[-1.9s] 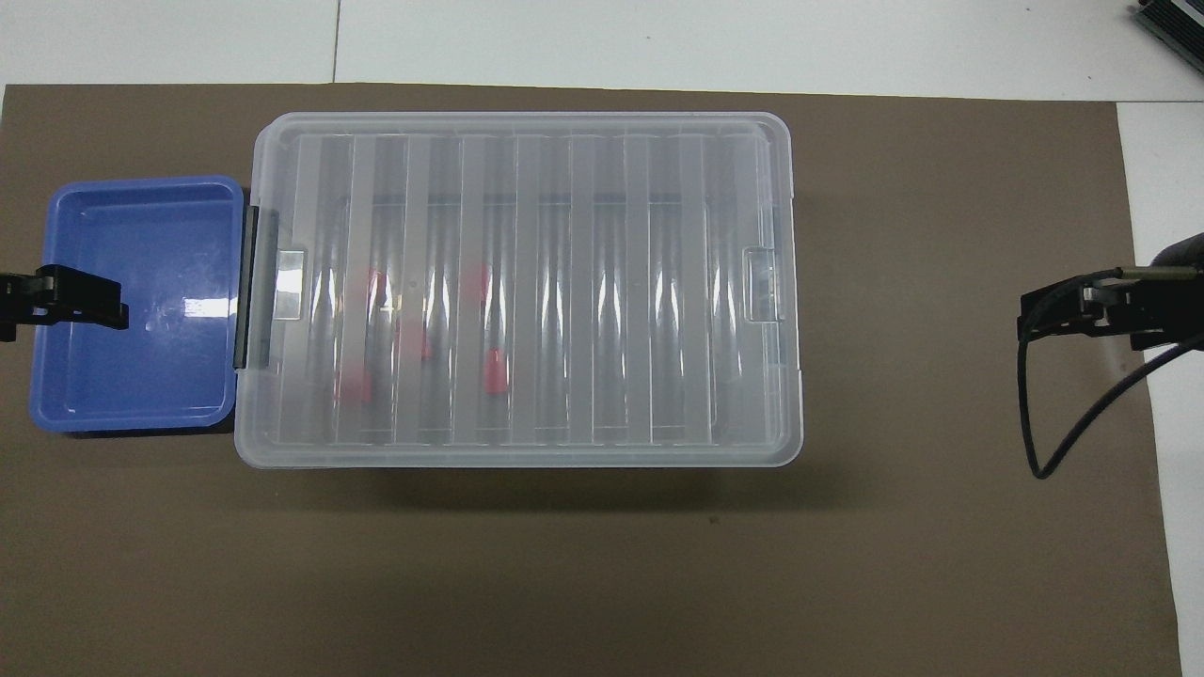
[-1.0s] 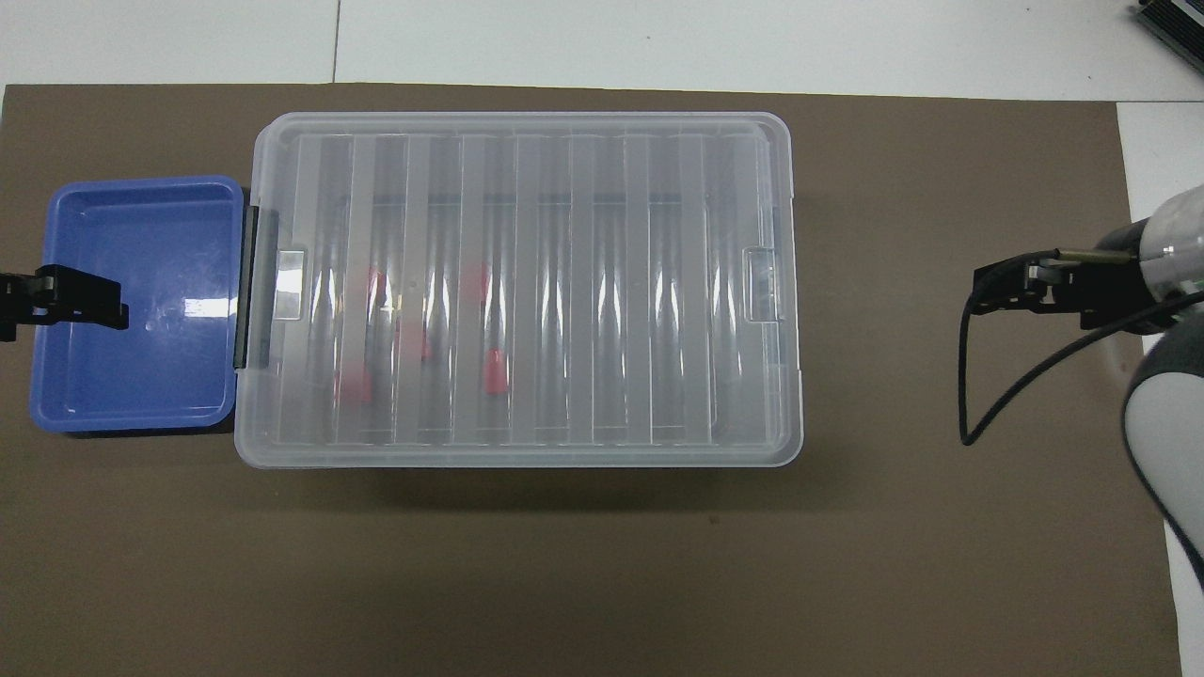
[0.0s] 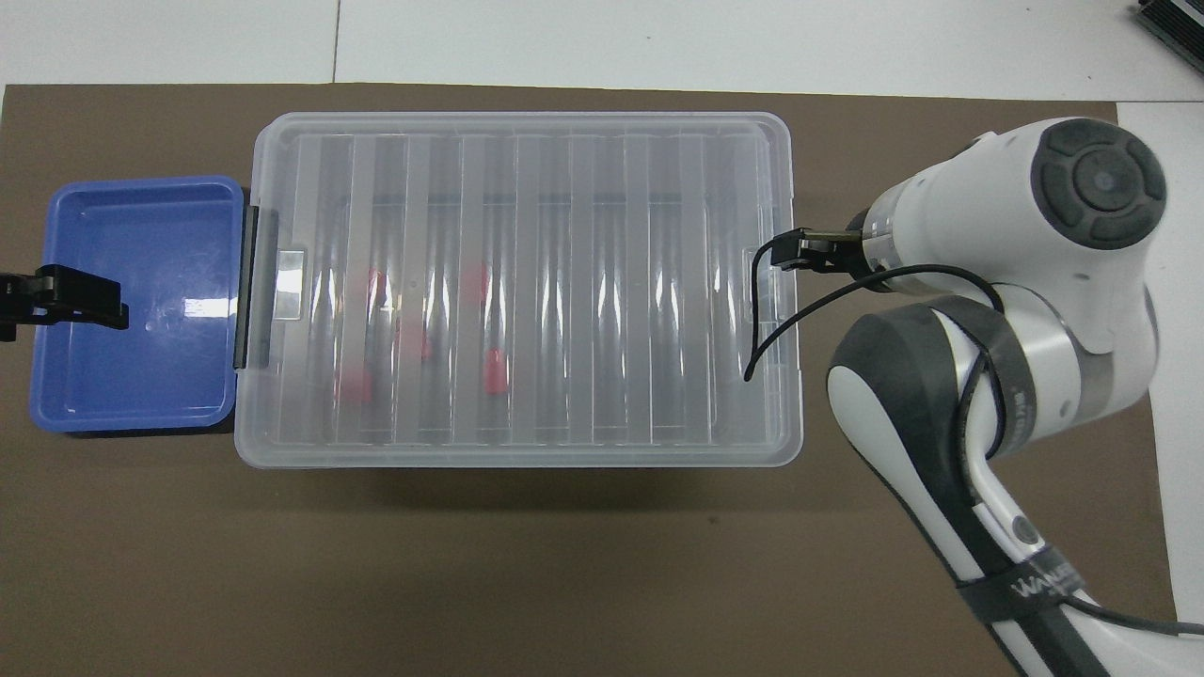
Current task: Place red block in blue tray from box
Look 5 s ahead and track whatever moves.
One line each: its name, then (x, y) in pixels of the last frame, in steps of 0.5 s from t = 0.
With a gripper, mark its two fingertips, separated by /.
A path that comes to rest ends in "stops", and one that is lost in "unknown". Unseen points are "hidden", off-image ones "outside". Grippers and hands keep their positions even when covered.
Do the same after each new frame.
clear plastic box lid: (521, 288) (521, 288) (521, 288) (558, 288) (601, 288) (643, 288) (690, 288) (713, 288) (724, 288) stops
robot's left gripper: (113, 315)/(6, 328) (113, 315)/(6, 328) (113, 315)/(6, 328) (113, 315)/(6, 328) (115, 315)/(9, 327) (117, 312)/(10, 328) (246, 275)/(151, 315) (375, 269)/(300, 302) (404, 295)/(338, 323) (447, 306)/(387, 334) (440, 317)/(378, 337)
robot's right gripper: (875, 265)/(793, 256) (840, 290)/(762, 286) (846, 300)/(770, 296) (883, 299)/(807, 297) (930, 294)/(853, 296) (986, 291)/(909, 296) (1022, 291)/(946, 299) (1043, 293)/(967, 302) (1051, 294)/(975, 302) (1062, 294)/(984, 302) (1040, 309)/(951, 312)

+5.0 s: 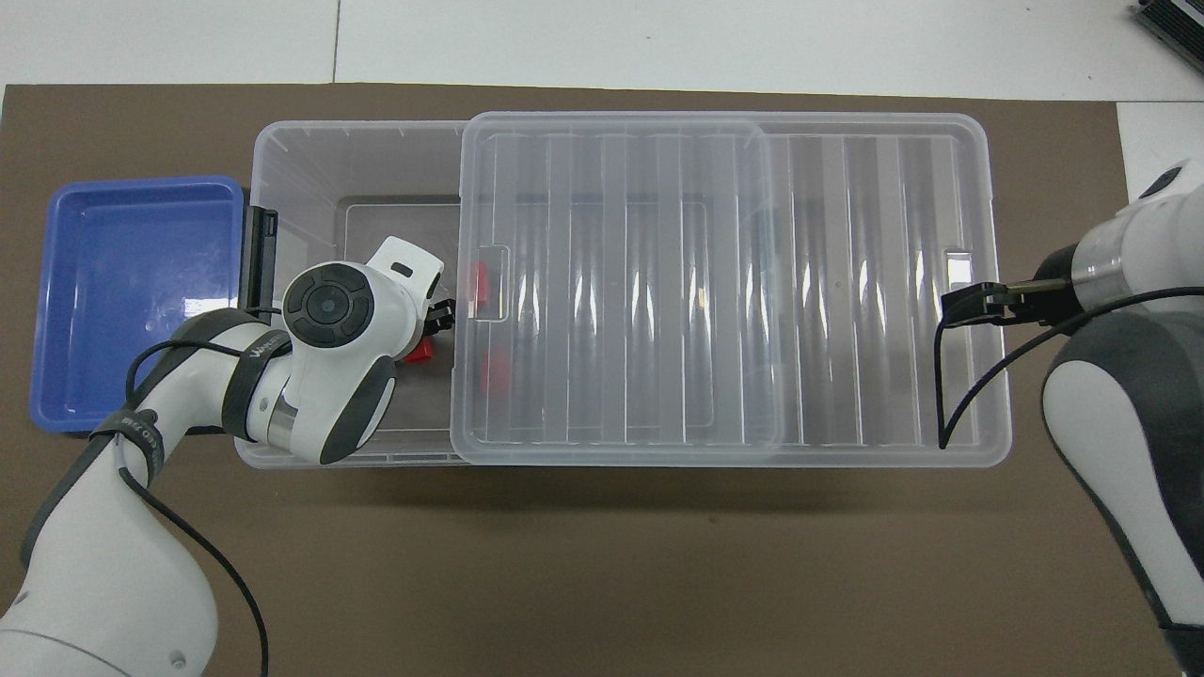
clear plastic box lid: (728, 288) (728, 288) (728, 288) (728, 288) (728, 288) (728, 288) (728, 288) (728, 288) (727, 288) (722, 288) (654, 288)
red block: (414, 340) (410, 340) (376, 339) (270, 313) (59, 302) (95, 311) (127, 313) (145, 318) stops
robot's left gripper: (440, 317)/(379, 337) (420, 326)/(397, 332) (372, 313)/(346, 321) (228, 286)/(194, 292) (63, 279)/(29, 279) (115, 296)/(87, 296) (150, 296)/(124, 296) (162, 310)/(137, 309) (164, 310)/(134, 309) (171, 310)/(123, 307) (111, 288)/(56, 285)
robot's right gripper: (1040, 309)/(950, 312) (1071, 285)/(969, 284) (1086, 277)/(983, 275) (1083, 289)/(981, 287) (1083, 290)/(981, 288) (1084, 291)/(982, 288) (1085, 290)/(985, 287) (1061, 271)/(1043, 268) (1038, 274)/(1037, 274) (995, 277)/(994, 277) (913, 286)/(912, 286)

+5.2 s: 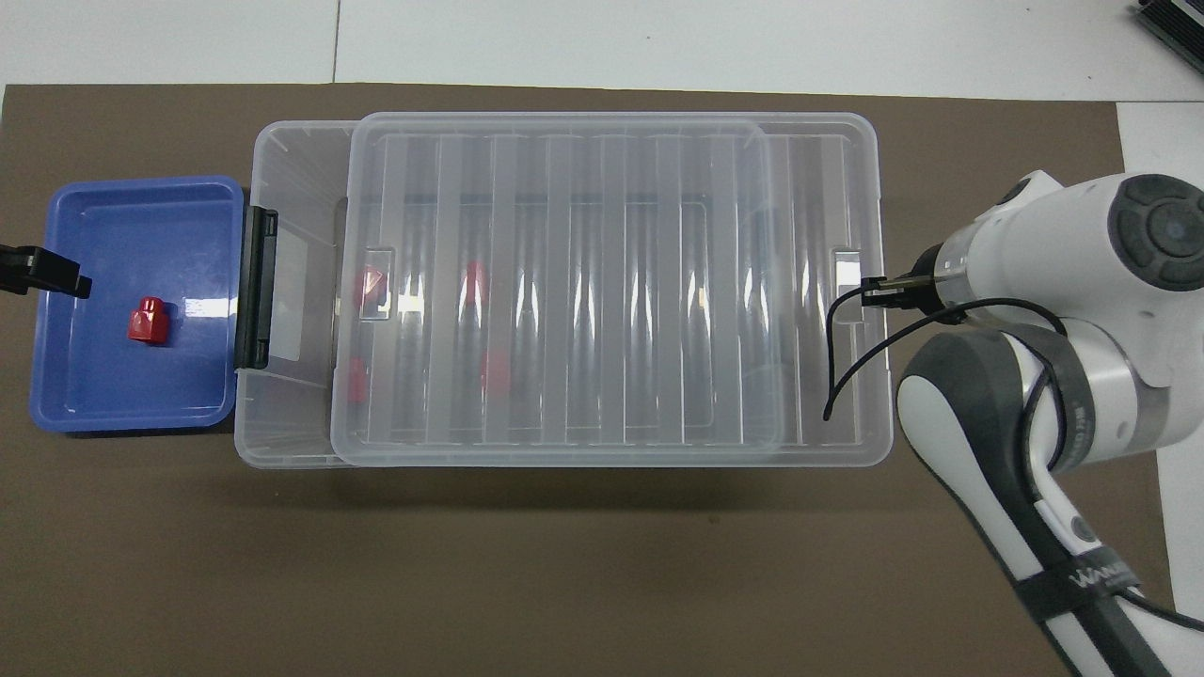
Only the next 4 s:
clear plastic box lid: (613, 288) (581, 288) (548, 288) (521, 288) stops
robot's left gripper: (74, 286)/(15, 284) (73, 282)/outside (124, 298)/(20, 287) (150, 302)/(47, 288) (143, 303)/(40, 289) stops
robot's right gripper: (883, 295)/(882, 295) (825, 311)/(824, 311) (803, 318)/(803, 318) (803, 317)/(802, 317) (920, 309)/(893, 310) (1054, 303)/(957, 302) (1091, 288)/(985, 286) (1092, 295)/(986, 292) (1097, 301)/(992, 296)

